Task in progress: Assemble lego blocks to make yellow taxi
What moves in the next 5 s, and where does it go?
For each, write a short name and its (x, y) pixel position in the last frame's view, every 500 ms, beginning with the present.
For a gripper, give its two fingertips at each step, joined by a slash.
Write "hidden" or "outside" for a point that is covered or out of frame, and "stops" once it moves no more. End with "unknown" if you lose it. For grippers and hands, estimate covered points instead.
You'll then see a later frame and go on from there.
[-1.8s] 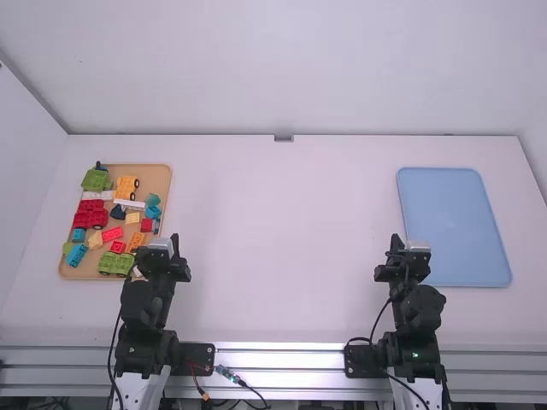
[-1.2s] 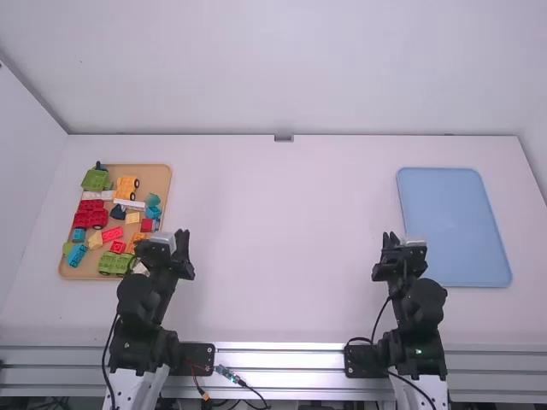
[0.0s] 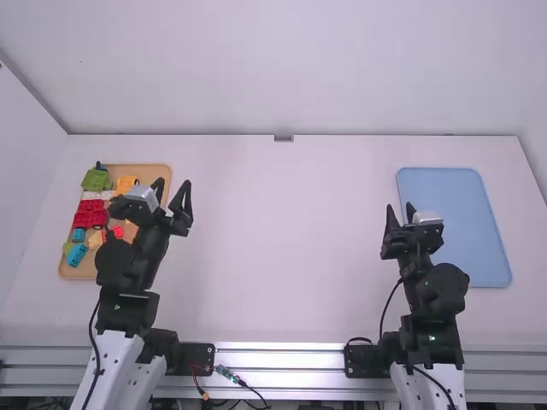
robot's left gripper: (163, 179)/(186, 182) (175, 184)/(205, 185) (174, 196)/(208, 191) (174, 176)/(209, 171) (170, 181)/(204, 173) (166, 184)/(201, 174) (155, 184)/(190, 173) (140, 187)/(175, 171) (107, 189)/(139, 171) (94, 168)/(127, 158) (95, 171)/(128, 171)
robot's right gripper: (390, 205)/(406, 204) (385, 201)/(407, 199) (379, 188)/(412, 186) (379, 160)/(423, 158) (373, 154)/(415, 153) (364, 158)/(402, 158) (357, 168)/(392, 170) stops

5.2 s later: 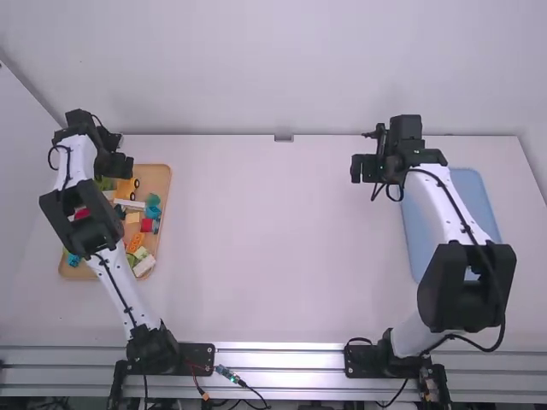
yellow wheeled car base: (127, 188) (127, 188) (127, 188) (127, 188) (127, 188) (126, 189) (125, 191) (140, 183) (185, 163) (221, 169) (253, 191)
robot's left gripper: (100, 171)/(129, 174) (110, 178)/(138, 181) (115, 177)/(142, 180) (118, 178)/(145, 180) (117, 180)/(142, 181) (119, 183)/(139, 183) (119, 184)/(138, 184) (113, 172)/(132, 172) (162, 147)/(179, 152) (228, 146)/(242, 157) (255, 173)/(265, 191)

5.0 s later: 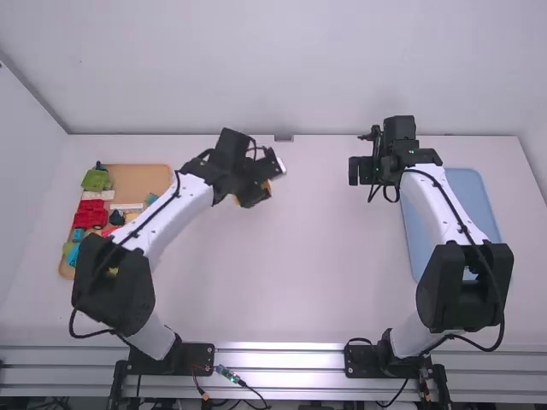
yellow wheeled car base: (253, 191) (274, 237) (278, 253) stops
robot's left gripper: (255, 173)/(265, 191) (290, 227)/(293, 247) (285, 248)/(288, 267) (289, 246)/(291, 266) (286, 237)/(290, 269) (234, 170)/(246, 201) (97, 142)/(135, 151) (86, 210)/(118, 194) (67, 235)/(97, 215) (80, 239)/(107, 221) (80, 240)/(106, 224)

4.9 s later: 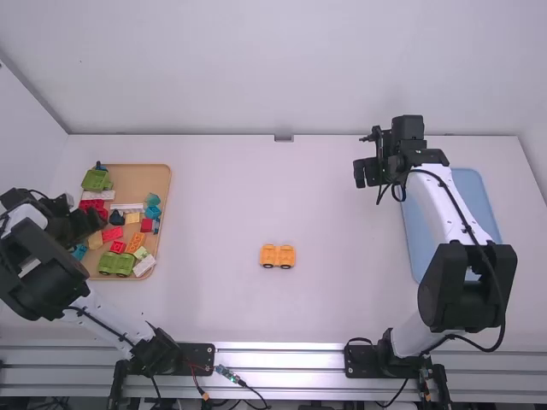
pale yellow sloped brick: (96, 240) (96, 240) (96, 240) (96, 240) (97, 239) (98, 238) (100, 237) (101, 237) (101, 238) (102, 238) (126, 220)
robot's left gripper: (79, 239)/(105, 223) (82, 242)/(108, 226) (81, 246)/(106, 231) (87, 245)/(108, 231) (92, 245)/(111, 231) (91, 248)/(108, 236) (96, 244)/(108, 235) (95, 241)/(105, 234) (97, 242)/(105, 236) (99, 243)/(106, 237) (92, 234)/(98, 228)

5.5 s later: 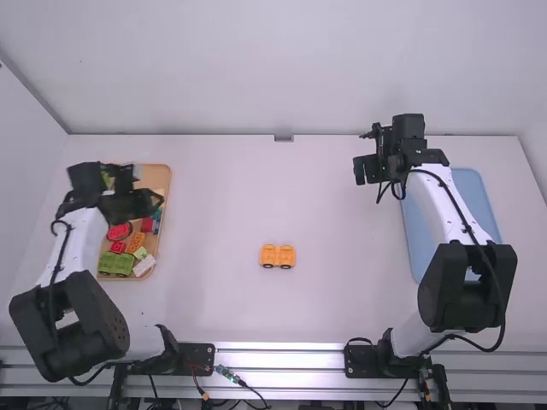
pale yellow sloped brick: (156, 196) hidden hidden hidden hidden (322, 250) stops
robot's left gripper: (147, 201)/(155, 200) (251, 208)/(257, 215) (303, 227)/(305, 236) (316, 246)/(317, 255) (321, 246)/(322, 257) (316, 234)/(318, 267) (280, 202)/(282, 237) (273, 213)/(277, 247) (277, 230)/(274, 265) (281, 233)/(280, 268) (283, 239)/(280, 273)
robot's right gripper: (356, 170)/(391, 164) (367, 167)/(403, 166) (392, 162)/(432, 164) (397, 178)/(438, 175) (400, 182)/(440, 178) (395, 184)/(434, 176) (371, 196)/(401, 174) (338, 213)/(357, 186) (318, 236)/(327, 205) (319, 258)/(326, 225) (316, 266)/(324, 233)

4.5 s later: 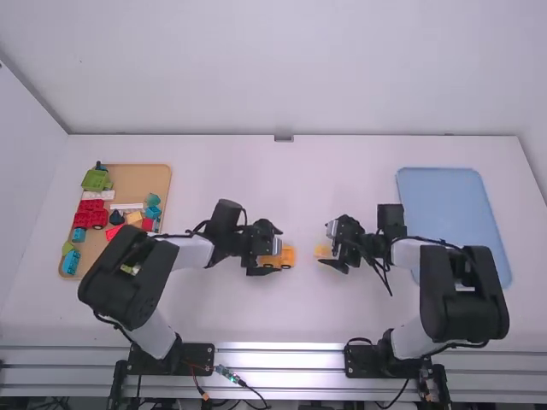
pale yellow sloped brick: (322, 250) (322, 250) (322, 250) (322, 250) (322, 250) (322, 250) (322, 250) (319, 250) (306, 250) (290, 250) (287, 248)
robot's left gripper: (281, 233)/(280, 268) (283, 239)/(280, 273) (279, 236)/(277, 270) (279, 237)/(277, 271) (279, 237)/(277, 271) (279, 240)/(276, 274) (282, 240)/(280, 272) (282, 247)/(281, 267) (284, 245)/(283, 265) stops
robot's right gripper: (319, 258)/(326, 225) (316, 266)/(324, 233) (313, 261)/(319, 230) (312, 262)/(316, 239) (314, 259)/(316, 242) (315, 255)/(316, 246) (314, 255)/(315, 246) (313, 255)/(314, 246) (301, 254)/(301, 244) (286, 255)/(286, 245) (284, 251)/(285, 242)

